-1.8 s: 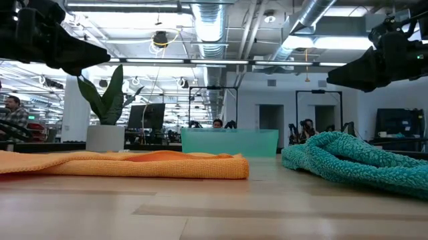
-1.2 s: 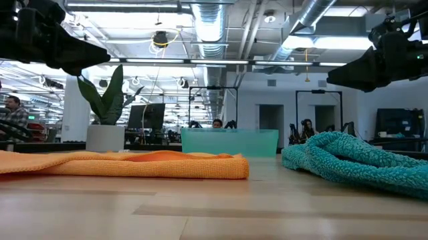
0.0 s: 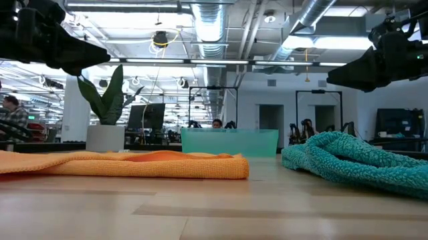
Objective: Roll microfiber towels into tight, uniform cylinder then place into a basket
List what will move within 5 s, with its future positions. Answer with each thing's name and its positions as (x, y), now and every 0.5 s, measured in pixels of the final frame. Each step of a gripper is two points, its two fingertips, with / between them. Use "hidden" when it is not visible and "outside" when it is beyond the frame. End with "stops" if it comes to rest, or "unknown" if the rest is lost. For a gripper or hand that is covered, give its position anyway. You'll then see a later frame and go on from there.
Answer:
robot's right gripper: (327, 75)/(325, 81) (327, 70)/(326, 81) (332, 25)/(328, 43) outside (274, 33)/(274, 45) (231, 46)/(235, 56) (210, 60)/(212, 67) (190, 123)/(194, 119) (217, 152)/(220, 145) (220, 156)/(222, 152) (221, 160)/(223, 157)

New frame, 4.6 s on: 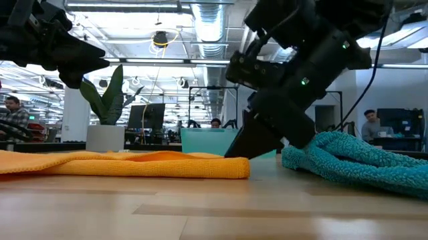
orange microfiber towel: (120, 164) (120, 164) (120, 164) (139, 151) (136, 147) (136, 149) (137, 149) (137, 149) (140, 151) (142, 153) (136, 144)
robot's left gripper: (108, 65)/(105, 57) (108, 65)/(105, 57) (108, 64)/(103, 56) (109, 36)/(102, 25) (129, 60)/(123, 52) (121, 87)/(110, 83) (63, 109)/(39, 107) (37, 134)/(6, 136) (35, 172)/(11, 181) (35, 172)/(34, 172) (27, 122)/(27, 122)
robot's right gripper: (222, 164)/(224, 158) (221, 160)/(222, 157) (218, 151)/(218, 151) (213, 103)/(213, 103) (210, 101)/(210, 101) (212, 104)/(212, 104) (212, 104)/(212, 104) (212, 104)/(212, 104) (212, 104)/(212, 104) (213, 101)/(213, 101) (212, 65)/(212, 65)

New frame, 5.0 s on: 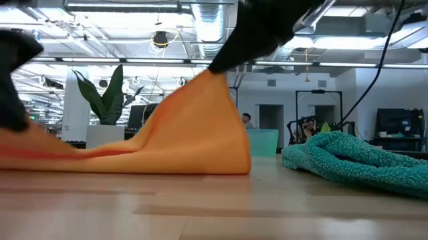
orange microfiber towel: (136, 144) (128, 115) (126, 85) (131, 105) (136, 124) (140, 141) (140, 144) (143, 151) (141, 158) (140, 161) (140, 161)
robot's left gripper: (27, 122)/(27, 122) outside outside (35, 23)/(35, 23) (76, 75)/(76, 75) (90, 98)/(90, 98) (92, 102)/(92, 102) (92, 102)/(95, 105) (91, 85)/(98, 91) (102, 92)/(106, 98) (104, 101)/(109, 105)
robot's right gripper: (212, 65)/(212, 65) outside outside (246, 15)/(246, 16) (249, 87)/(249, 87) (254, 115)/(255, 114) (251, 116)/(251, 115) (248, 115)/(248, 115) (244, 117)/(245, 117) (243, 119)/(246, 119) (242, 122)/(245, 122)

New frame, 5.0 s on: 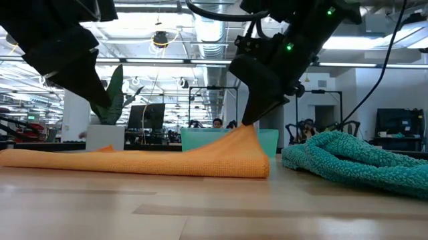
orange microfiber towel: (140, 161) (136, 163) (136, 163) (137, 163) (140, 162) (145, 159) (147, 158) (147, 158) (146, 158) (139, 163) (106, 169)
robot's left gripper: (104, 101)/(109, 105) (117, 103)/(121, 106) (143, 116)/(150, 115) (119, 155)/(125, 154) (103, 166)/(106, 170) (97, 150)/(96, 158) (159, 126)/(163, 130) (164, 125)/(169, 127) (136, 156)/(141, 158) (86, 174)/(77, 179) (40, 134)/(12, 135)
robot's right gripper: (242, 122)/(245, 122) (240, 123)/(251, 122) (257, 96)/(265, 97) (258, 94)/(264, 95) (262, 90)/(268, 92) (269, 84)/(274, 88) (271, 83)/(276, 87) (264, 88)/(270, 91) (260, 91)/(266, 93) (250, 89)/(257, 91) (227, 66)/(233, 70)

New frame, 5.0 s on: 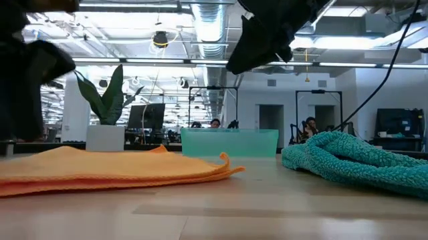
orange microfiber towel: (106, 169) (106, 169) (106, 169) (113, 167) (122, 168) (128, 169) stops
robot's left gripper: (40, 134)/(12, 135) (11, 104)/outside (27, 98)/(14, 103) (30, 98)/(17, 103) (41, 94)/(30, 99) (64, 98)/(56, 104) (48, 92)/(28, 95) (31, 93)/(0, 96) (33, 144)/(1, 160) (22, 157)/outside (32, 169)/(0, 186)
robot's right gripper: (227, 66)/(233, 70) (180, 80)/(187, 84) (163, 138)/(170, 139) (176, 160)/(185, 160) (209, 170)/(219, 170) (219, 140)/(228, 140) (235, 72)/(239, 74) (250, 91)/(245, 90) (218, 115)/(216, 112) (232, 131)/(221, 125) (232, 129)/(221, 124)

